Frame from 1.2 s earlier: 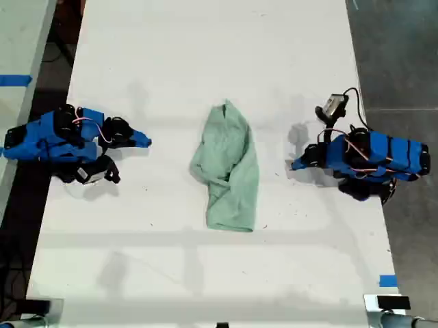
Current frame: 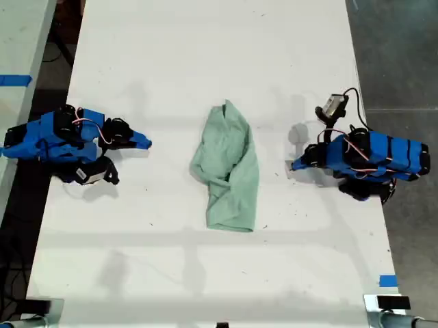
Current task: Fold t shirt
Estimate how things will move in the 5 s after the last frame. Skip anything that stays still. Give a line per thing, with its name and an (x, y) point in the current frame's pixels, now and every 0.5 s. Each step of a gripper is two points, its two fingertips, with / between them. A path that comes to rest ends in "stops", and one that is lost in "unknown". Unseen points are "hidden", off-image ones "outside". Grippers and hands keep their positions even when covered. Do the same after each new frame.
green t-shirt: (228, 167) (228, 167) (228, 167) (228, 167) (228, 167) (226, 168) (222, 169) (219, 170) (218, 164) (220, 152) (220, 147)
robot's left gripper: (149, 147)/(150, 147) (150, 170)/(150, 170) (185, 208)/(193, 209) (203, 213)/(211, 216) (213, 218)/(218, 220) (211, 217)/(212, 218) (210, 217)/(210, 217) (198, 227)/(199, 227) (200, 172)/(201, 172) (199, 127)/(203, 126) (192, 108)/(201, 107)
robot's right gripper: (294, 167)/(295, 167) (293, 171)/(294, 171) (266, 195)/(276, 195) (259, 206)/(271, 205) (259, 207)/(271, 206) (249, 218)/(261, 216) (250, 221)/(256, 220) (245, 225)/(247, 224) (240, 159)/(242, 159) (249, 120)/(252, 121) (272, 112)/(289, 115)

